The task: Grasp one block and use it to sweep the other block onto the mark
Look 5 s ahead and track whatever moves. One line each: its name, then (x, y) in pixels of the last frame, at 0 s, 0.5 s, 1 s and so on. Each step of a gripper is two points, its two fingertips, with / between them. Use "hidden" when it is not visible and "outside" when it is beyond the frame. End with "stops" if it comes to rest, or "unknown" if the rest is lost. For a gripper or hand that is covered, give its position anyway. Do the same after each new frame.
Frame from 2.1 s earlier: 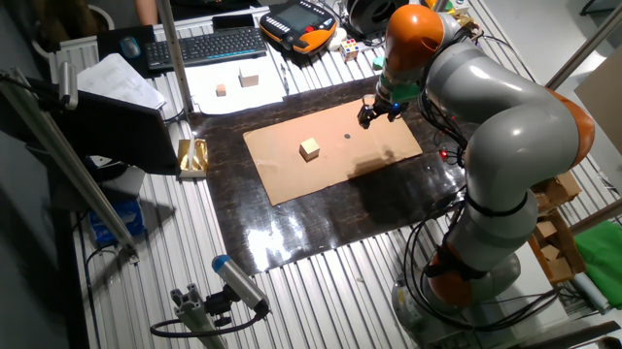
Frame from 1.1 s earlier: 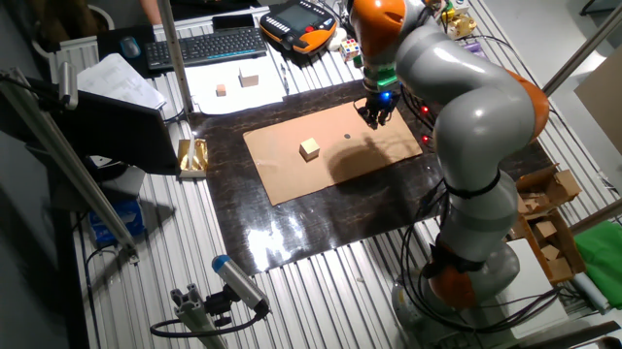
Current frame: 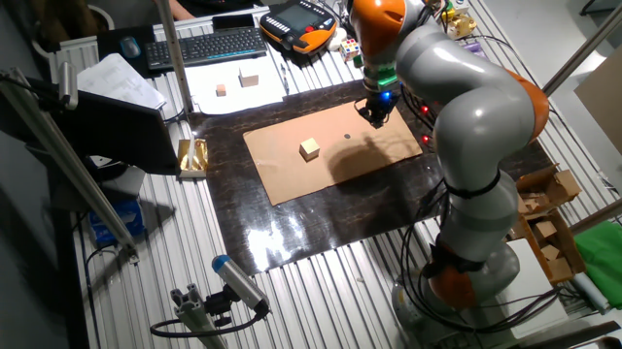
black two-finger gripper: (376, 128)/(380, 126) (375, 128)/(379, 126) (374, 128)/(379, 126) (368, 126)/(377, 123) (349, 126)/(364, 121) (329, 133)/(346, 127) (305, 144)/(328, 137) (304, 145)/(328, 137) (303, 146)/(326, 137) (301, 148)/(324, 139) (300, 150)/(322, 142)

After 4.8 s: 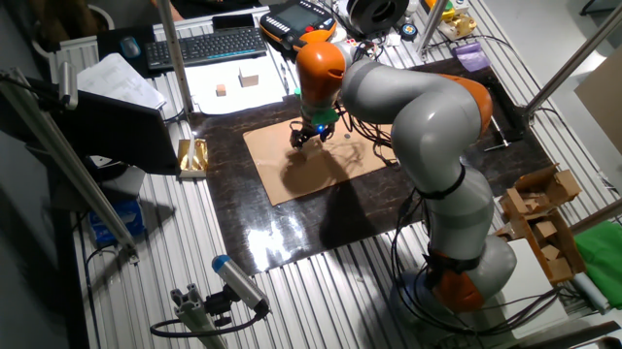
light wooden block: (309, 149) (309, 149) (310, 149) (310, 149) (313, 147) (325, 137) (335, 131) (347, 131) stops
black two-finger gripper: (299, 149)/(323, 142) (301, 151)/(322, 143) (302, 152)/(321, 145) (303, 153)/(320, 147) (306, 151)/(322, 145) (318, 140)/(333, 134) (327, 134)/(343, 128) (340, 134)/(357, 129) stops

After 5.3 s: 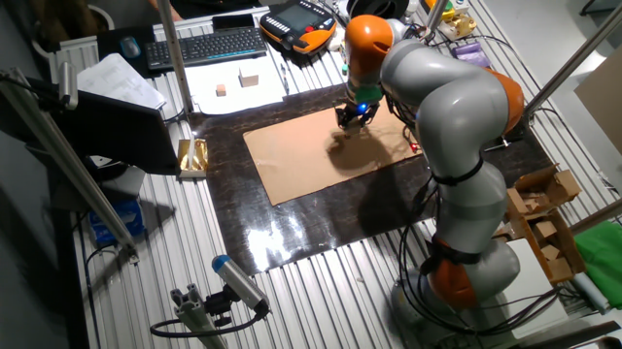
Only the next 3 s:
black two-finger gripper: (345, 129)/(362, 125) (344, 130)/(361, 127) (343, 131)/(360, 128) (341, 132)/(360, 129) (338, 131)/(362, 129) (340, 130)/(356, 128) (343, 129)/(349, 127)

